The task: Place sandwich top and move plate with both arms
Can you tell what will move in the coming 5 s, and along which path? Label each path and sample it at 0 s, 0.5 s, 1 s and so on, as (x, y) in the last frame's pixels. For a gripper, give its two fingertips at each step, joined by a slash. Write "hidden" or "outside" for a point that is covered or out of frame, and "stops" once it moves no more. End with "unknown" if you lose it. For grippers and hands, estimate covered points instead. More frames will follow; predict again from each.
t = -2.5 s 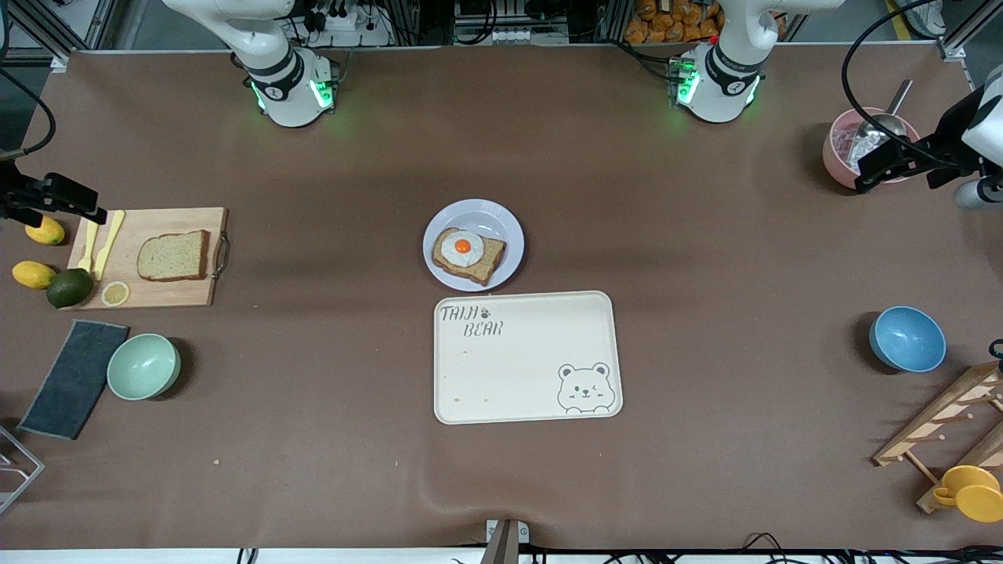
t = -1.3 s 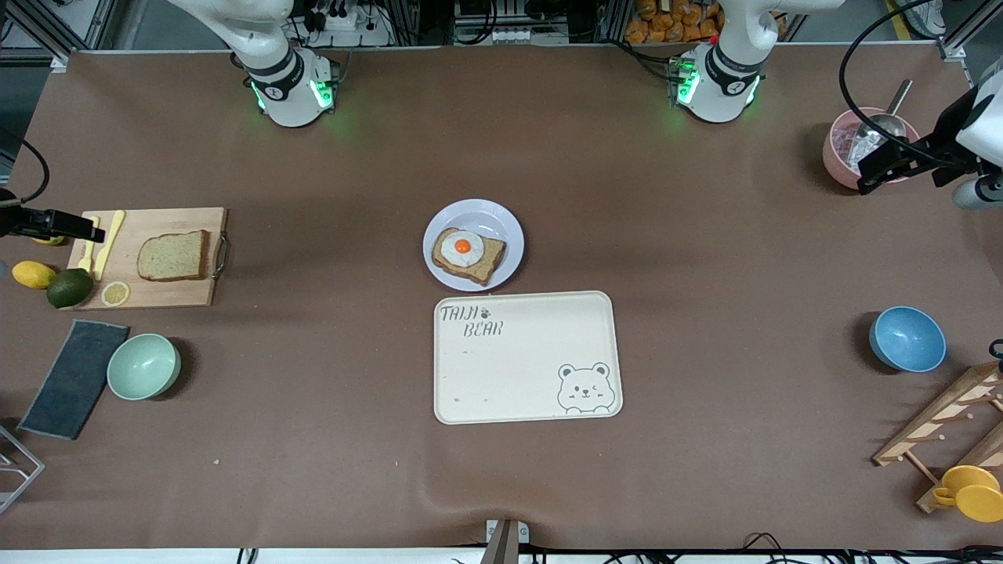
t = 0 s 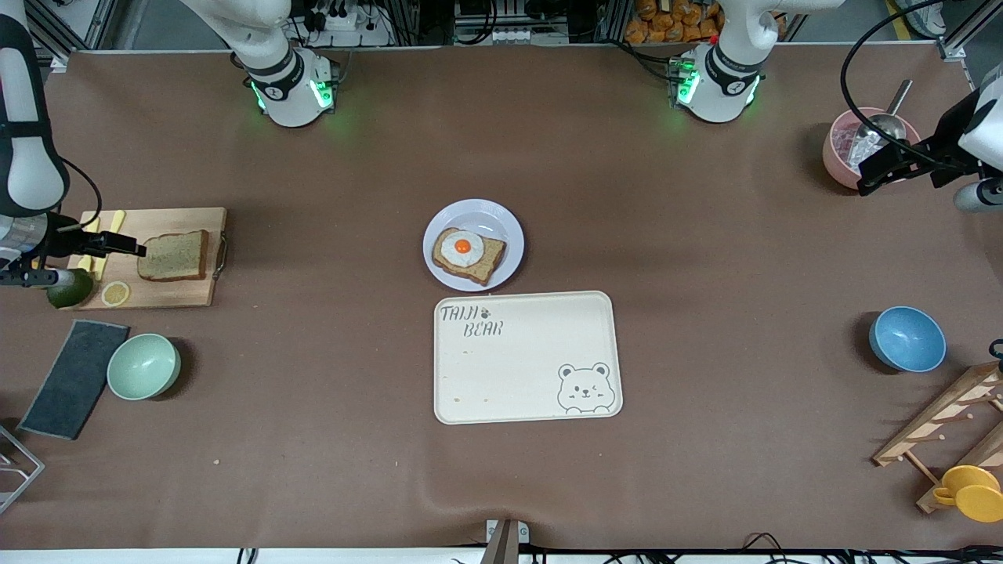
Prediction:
plain bread slice: (174, 255) (174, 255) (174, 255) (174, 255) (174, 255) (173, 255) (172, 255) (169, 263) (171, 276) (212, 289) (282, 290)
robot's left gripper: (863, 190)/(931, 182) (857, 192)/(923, 184) (855, 192)/(920, 185) (851, 194)/(916, 188) (848, 196)/(911, 190) (848, 198)/(910, 191) stops
robot's right gripper: (106, 253)/(142, 252) (115, 257)/(150, 256) (119, 248)/(152, 247) (124, 248)/(155, 247) (125, 252)/(155, 251) (141, 255)/(153, 254) (144, 255)/(148, 255) (137, 261)/(139, 260) (132, 272)/(135, 272) (167, 295)/(170, 293) (260, 299)/(262, 297)

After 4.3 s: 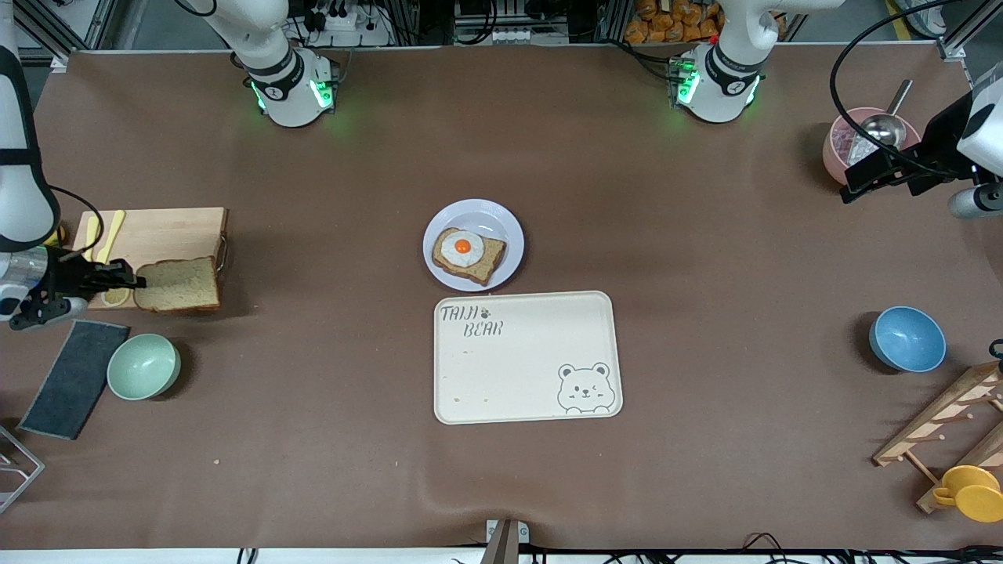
plain bread slice: (177, 284) (252, 295) (316, 282) (375, 274) (423, 271) (468, 258) (471, 254) (465, 252) stops
robot's left gripper: (846, 197)/(908, 190) (842, 197)/(905, 190) (837, 196)/(899, 190) (839, 197)/(901, 190) (829, 205)/(891, 198) (812, 225)/(871, 219) (790, 239)/(848, 235) (782, 243)/(839, 239) (753, 242)/(811, 242) stops
robot's right gripper: (140, 284)/(143, 283) (213, 301)/(215, 299) (286, 289)/(288, 287) (348, 276)/(350, 275) (388, 265)/(390, 265) (442, 247)/(444, 247) (438, 236)/(440, 236) (433, 235)/(435, 235) (431, 234)/(436, 234) (418, 232)/(441, 238) (385, 250)/(411, 258)

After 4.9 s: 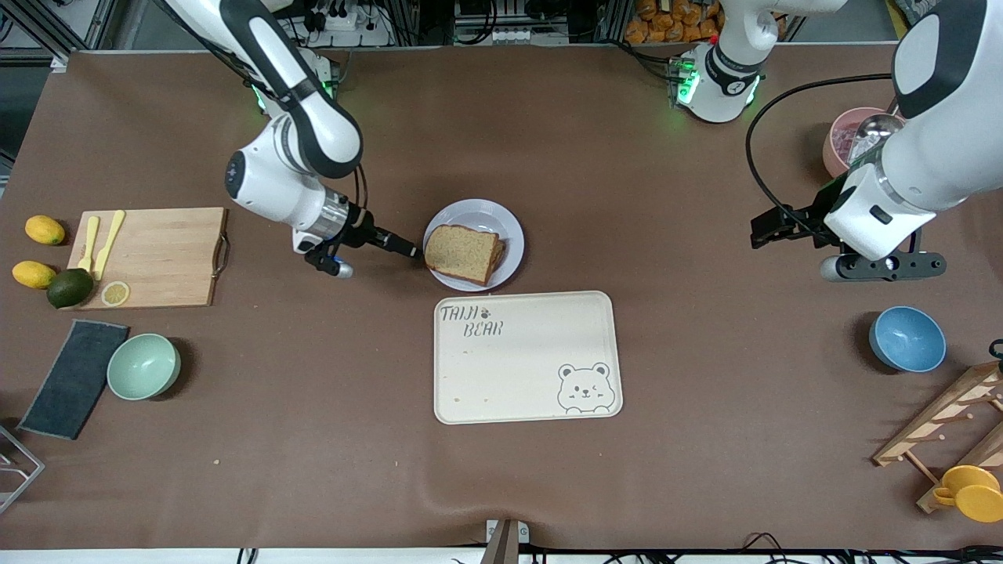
robot's left gripper: (755, 242)/(812, 241) (759, 243)/(810, 238) (674, 271)/(715, 265) (625, 265)/(656, 259) (600, 257)/(624, 257) (572, 246)/(592, 254) (541, 238)/(553, 248) (524, 234)/(532, 243) (516, 238)/(523, 245) (509, 238)/(512, 241) (509, 238)/(510, 239)
robot's right gripper: (394, 245)/(419, 255) (356, 263)/(384, 268) (296, 266)/(330, 266) (196, 245)/(238, 239) (90, 225)/(144, 219) (28, 194)/(89, 189) (22, 176)/(81, 181) (30, 178)/(91, 182) (26, 175)/(87, 180) (26, 177)/(88, 181) (34, 180)/(95, 188)

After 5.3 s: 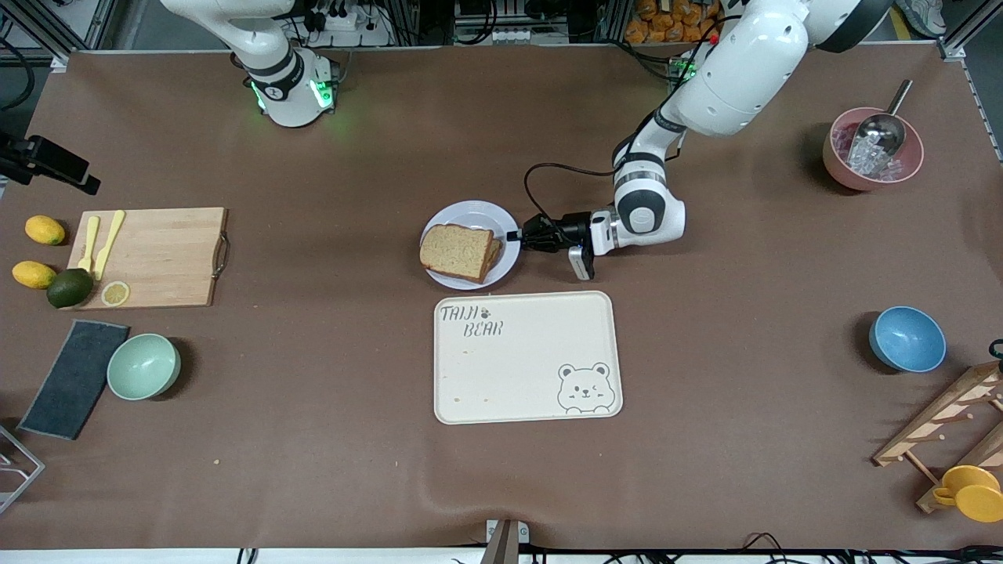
plain bread slice: (458, 252) (487, 278) (517, 306) (550, 343) (554, 356) stops
white round plate: (470, 244) (497, 268) (525, 293) (558, 328) (559, 340) stops
bread slice with fried egg: (464, 254) (493, 279) (523, 306) (555, 341) (557, 353) stops
robot's left gripper: (507, 237)/(507, 238) (518, 244)/(519, 245) (574, 279)/(574, 280) (594, 312)/(595, 312) (595, 321)/(595, 322) (598, 321)/(599, 322) (613, 321)/(615, 321) (642, 323)/(644, 323) (675, 317)/(681, 317) (751, 284)/(765, 285) (832, 241)/(885, 243)

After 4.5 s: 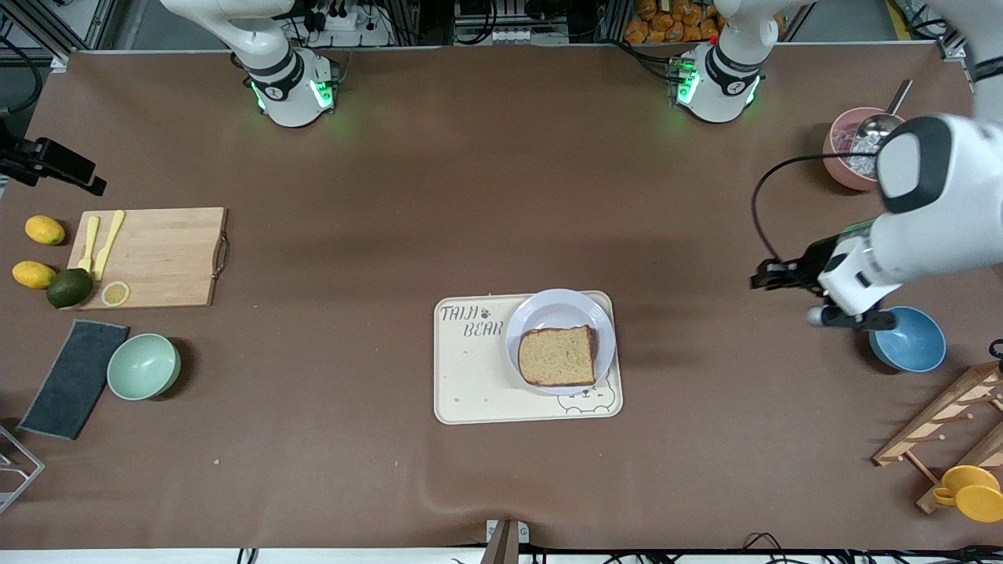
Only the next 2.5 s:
robot's left gripper: (750, 285)/(763, 286) (832, 241)/(884, 244) (862, 211)/(931, 211) (871, 206)/(941, 204) (861, 207)/(931, 206) (851, 199)/(919, 200)

